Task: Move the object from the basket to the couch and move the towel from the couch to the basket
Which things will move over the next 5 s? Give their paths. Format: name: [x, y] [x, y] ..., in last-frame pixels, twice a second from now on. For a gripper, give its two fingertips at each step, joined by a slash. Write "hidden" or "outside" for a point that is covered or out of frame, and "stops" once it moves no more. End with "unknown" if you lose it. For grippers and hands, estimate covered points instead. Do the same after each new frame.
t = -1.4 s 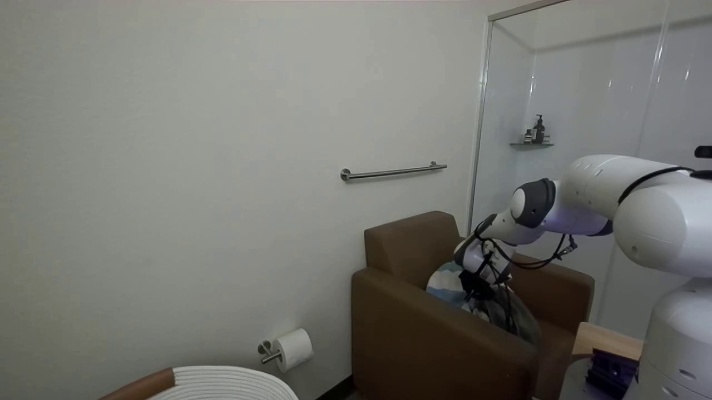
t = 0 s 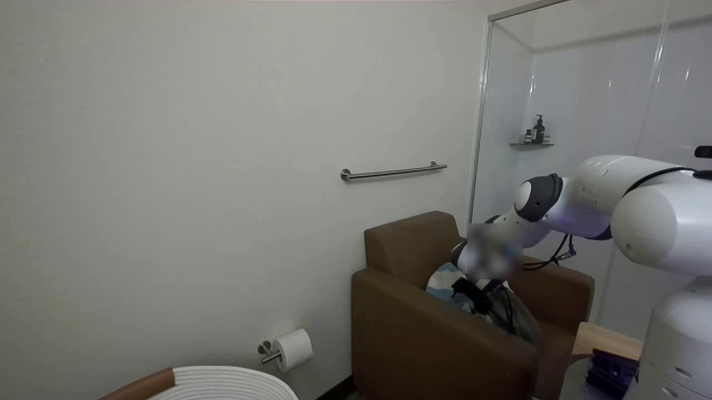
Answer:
gripper: [471, 312]/[454, 297] [472, 312]/[462, 303] [466, 309]/[464, 308] [465, 314]/[464, 313] [461, 302]/[460, 302] [457, 281]/[456, 281] [458, 260]/[456, 258] [472, 312]/[461, 303] [458, 297]/[443, 282] [472, 317]/[454, 303] [473, 318]/[455, 303]

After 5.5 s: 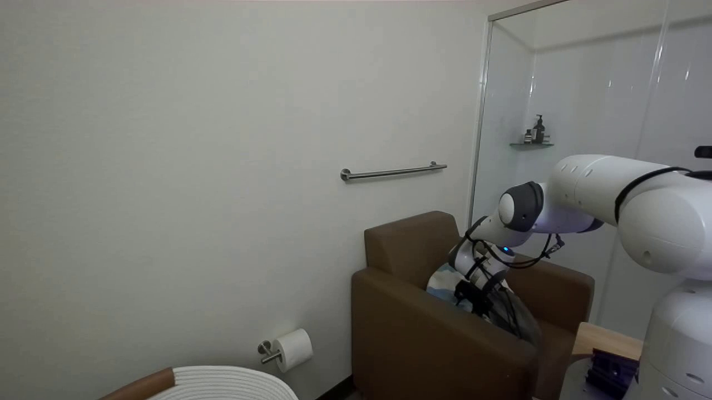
blue, white and orange striped towel: [457, 292] [457, 292] [457, 291] [457, 289] [456, 285] [455, 281] [453, 278] [451, 275] [447, 272] [421, 234] [400, 190]
gripper: [470, 316]/[457, 305] [466, 314]/[463, 311] [464, 314]/[463, 313] [454, 293]/[454, 292] [455, 276]/[455, 275] [462, 250]/[461, 249] [443, 231]/[443, 230] [443, 227]/[442, 226] [429, 218]/[429, 217] [407, 163]/[407, 162] [402, 92]/[402, 92]

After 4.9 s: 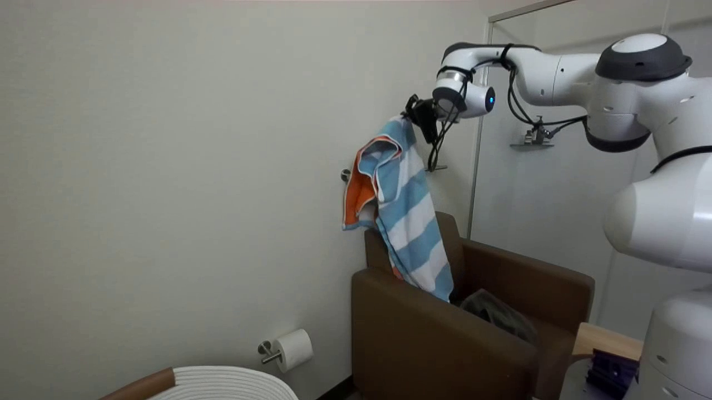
blue, white and orange striped towel: [400, 206] [400, 151] [394, 153] [358, 148] [274, 131] [272, 132] [255, 144] [211, 157] [195, 158] [168, 152] [108, 180]
gripper: [402, 113]/[402, 113] [403, 35]/[402, 34] [400, 39]/[399, 38] [349, 32]/[348, 31] outside outside outside outside outside outside outside

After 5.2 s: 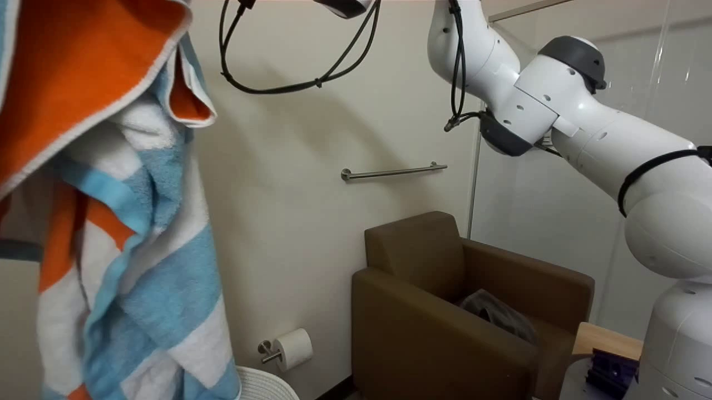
blue, white and orange striped towel: [89, 194] [110, 188] [118, 193] [100, 233] [104, 281] [96, 316] [95, 336] [112, 357] [139, 376] [163, 384] [170, 389]
gripper: outside outside outside outside [51, 31]/[51, 28] [18, 109]/[17, 99] [62, 155]/[57, 109] [105, 202]/[88, 139] [151, 241]/[123, 181] [173, 302]/[137, 241] [168, 285]/[128, 234]

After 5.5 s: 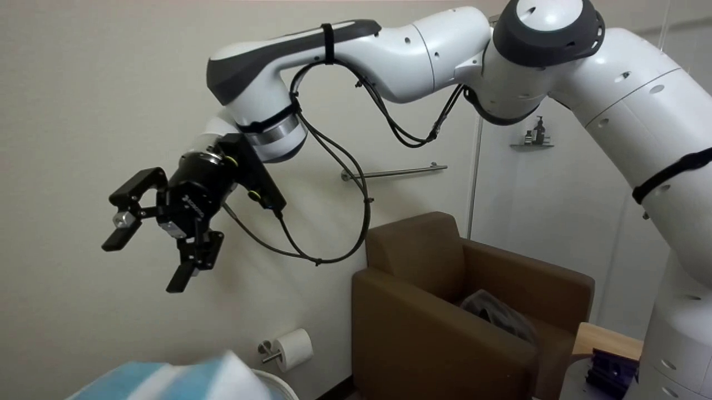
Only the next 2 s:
gripper: [173, 290]/[115, 253] [181, 294]/[127, 270] [193, 253]/[149, 229] [264, 165]/[236, 143] [353, 142]/[330, 130]

